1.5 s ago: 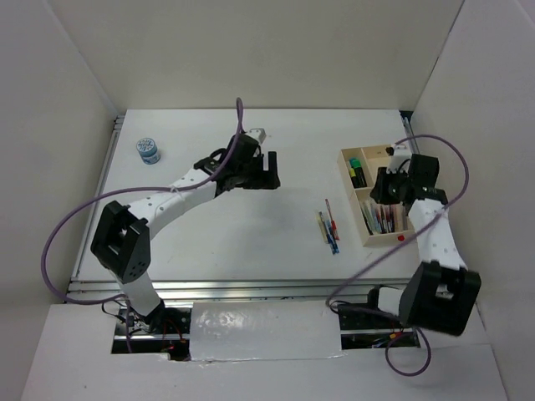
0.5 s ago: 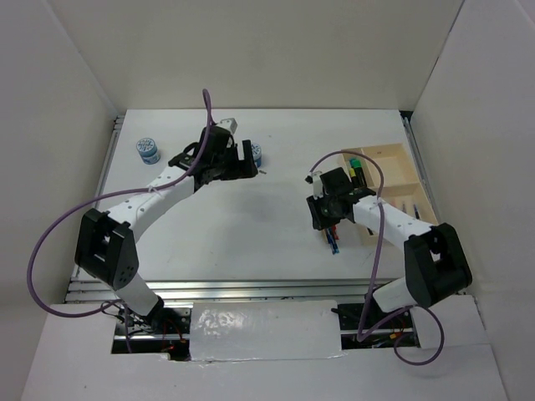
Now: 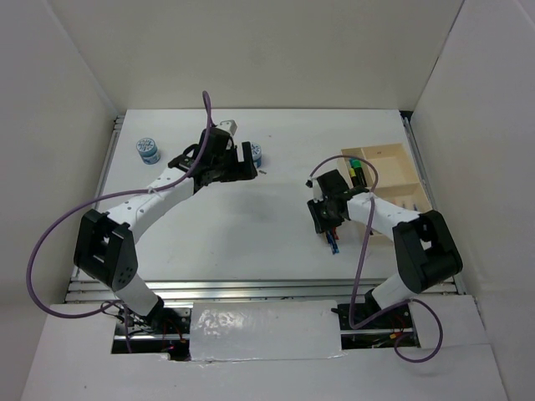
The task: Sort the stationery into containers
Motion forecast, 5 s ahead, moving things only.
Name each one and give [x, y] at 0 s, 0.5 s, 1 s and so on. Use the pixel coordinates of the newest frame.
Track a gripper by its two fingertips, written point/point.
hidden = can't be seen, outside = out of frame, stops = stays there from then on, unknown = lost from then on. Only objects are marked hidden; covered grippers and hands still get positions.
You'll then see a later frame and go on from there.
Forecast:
yellow pen: [322, 227] [317, 225] [312, 222] [320, 197] [381, 179] [389, 199] [406, 213] [410, 217] hidden hidden hidden
robot's right gripper: [317, 231]/[323, 229] [318, 232]/[321, 231] [311, 229]/[313, 228] [319, 197]/[319, 197] [381, 189]/[381, 189] [392, 211]/[392, 211] [407, 218]/[407, 218] [403, 211]/[411, 211] [347, 205]/[347, 205] [334, 227]/[334, 227] [328, 231]/[331, 230]

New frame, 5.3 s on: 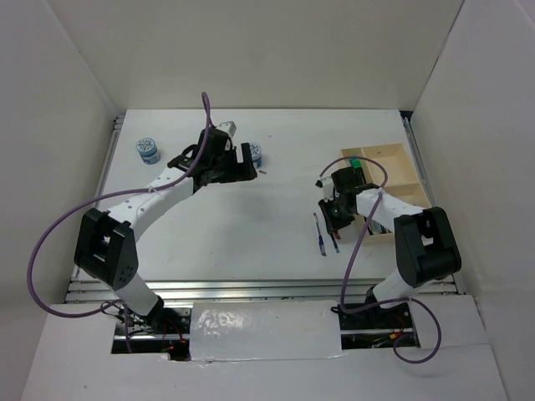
dark blue pen: [331, 233] [329, 230] [332, 200] [382, 176] [391, 197] [403, 214] stops
clear pen with blue cap: [319, 235] [318, 235] [310, 242] stops
robot's left gripper: [231, 176]/[255, 174] [231, 176]/[255, 174] [231, 176]/[255, 173] [231, 176]/[255, 173] [231, 176]/[255, 174] [232, 182]/[255, 180] [236, 183]/[259, 182] [281, 235]/[290, 253] [294, 242]/[295, 258] [289, 243]/[290, 256] [292, 241]/[293, 251]
robot's right gripper: [328, 231]/[331, 230] [324, 231]/[327, 230] [325, 227]/[325, 227] [382, 166]/[382, 166] [391, 196]/[391, 196] [402, 211]/[402, 211] [400, 213]/[407, 213] [403, 180]/[413, 181] [391, 180]/[401, 180] [387, 181]/[397, 181] [386, 181]/[395, 182]

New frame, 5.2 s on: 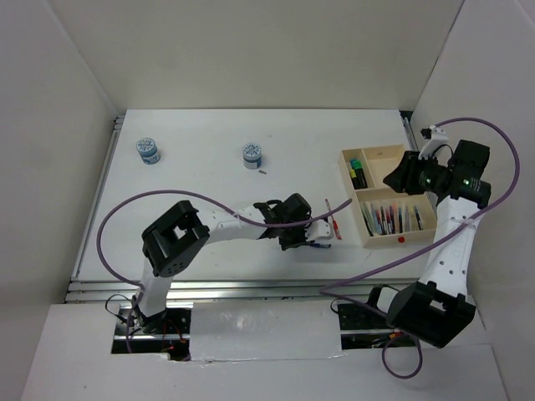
clear pen with blue cap: [308, 245] [289, 225] [270, 178] [270, 159] [273, 159] [274, 158] [279, 160] [370, 180] [386, 196] [390, 211] [390, 215]
robot's left gripper: [296, 242]/[297, 247] [279, 228]/[280, 229] [262, 167]/[262, 167] [269, 170]/[269, 169] [270, 169]/[270, 168] [272, 171]/[272, 170] [276, 179]/[274, 166] [262, 168]/[283, 174] [257, 176]/[278, 185] [256, 177]/[277, 186] [260, 183]/[280, 194]
robot's right gripper: [385, 179]/[393, 179] [369, 173]/[385, 171] [311, 184]/[318, 180] [284, 159]/[288, 159] [277, 153]/[281, 157] [270, 154]/[274, 156] [277, 155]/[277, 155] [376, 175]/[377, 175] [390, 205]/[391, 205] [389, 213]/[390, 212] [385, 208]/[391, 208]

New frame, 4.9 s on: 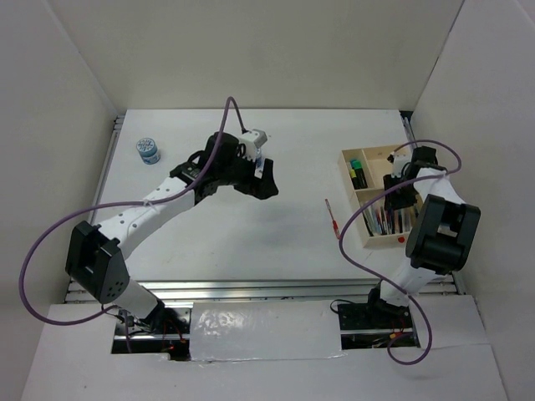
red pen: [333, 220] [333, 220] [333, 220] [333, 220] [331, 218] [317, 216] [290, 221] [287, 234] [284, 247] [287, 238] [288, 194]
robot's left gripper: [257, 182]/[278, 191] [288, 205]/[291, 225] [281, 182]/[288, 196] [244, 166]/[258, 178] [238, 180]/[252, 192] [241, 203]/[246, 225] [263, 228]/[258, 245] [267, 230]/[262, 242] [264, 230]/[263, 233] [264, 239]/[263, 242] [268, 175]/[269, 177]
robot's right gripper: [385, 209]/[392, 208] [392, 180]/[399, 180] [339, 199]/[346, 196] [329, 216]/[336, 214] [329, 214]/[332, 214] [316, 209]/[317, 209] [276, 227]/[276, 227] [272, 238]/[273, 238] [271, 245]/[271, 245] [297, 174]/[301, 172] [335, 160]/[343, 157]

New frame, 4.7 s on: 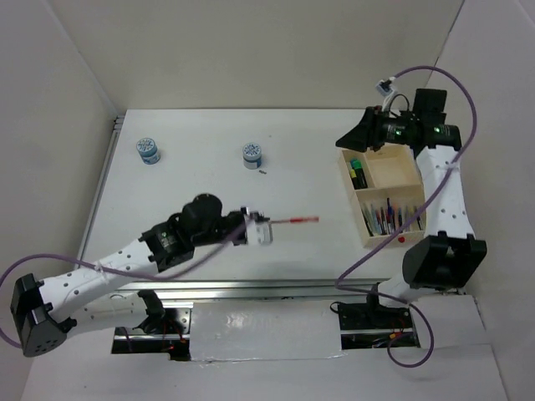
red pen: [292, 221] [284, 171] [279, 140] [279, 140] [279, 140] [279, 141] [348, 166] [383, 193] [383, 209] [382, 213] [381, 216]
robot's left gripper: [269, 220]/[270, 223] [274, 171]/[275, 171] [282, 172]/[283, 171] [281, 172]/[282, 171] [281, 172]/[282, 171] [280, 173]/[283, 171] [224, 172]/[243, 168] [209, 187]/[232, 192] [206, 187]/[230, 193] [212, 173]/[237, 181] [199, 145]/[225, 149]
robot's right gripper: [335, 143]/[341, 141] [317, 160]/[324, 157] [282, 145]/[286, 146] [279, 139]/[281, 140] [276, 139]/[278, 140] [273, 138]/[274, 139] [345, 145]/[346, 145] [386, 198]/[388, 198] [383, 212]/[384, 212] [377, 212]/[387, 210] [359, 177]/[372, 172]

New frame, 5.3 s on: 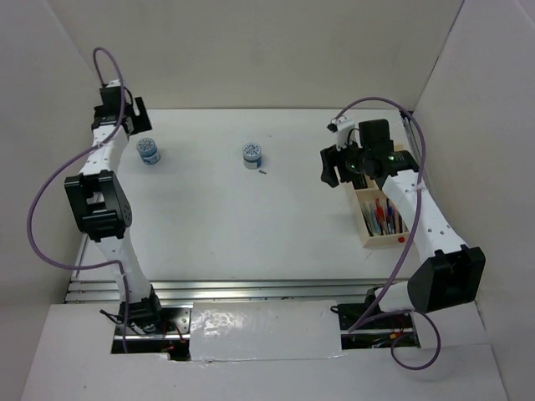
blue jar with patterned lid: [148, 151] [148, 152] [148, 155] [145, 163] [158, 181] [171, 196] [182, 205] [186, 207] [213, 212] [248, 218] [259, 222]
robot's left gripper: [121, 131]/[147, 125] [123, 146]/[148, 142] [139, 144]/[163, 142] [142, 152]/[156, 150] [149, 169]/[170, 166] [138, 163]/[156, 170] [171, 193]/[190, 207] [178, 205]/[194, 216] [207, 204]/[216, 214] [258, 223]/[254, 246] [267, 221]/[265, 243]
robot's right gripper: [323, 178]/[338, 169] [321, 178]/[337, 170] [323, 178]/[338, 170] [324, 178]/[339, 170] [324, 178]/[340, 170] [328, 178]/[344, 170] [330, 179]/[346, 171] [332, 180]/[349, 172] [323, 183]/[340, 174] [285, 213]/[290, 189] [268, 225]/[269, 198]

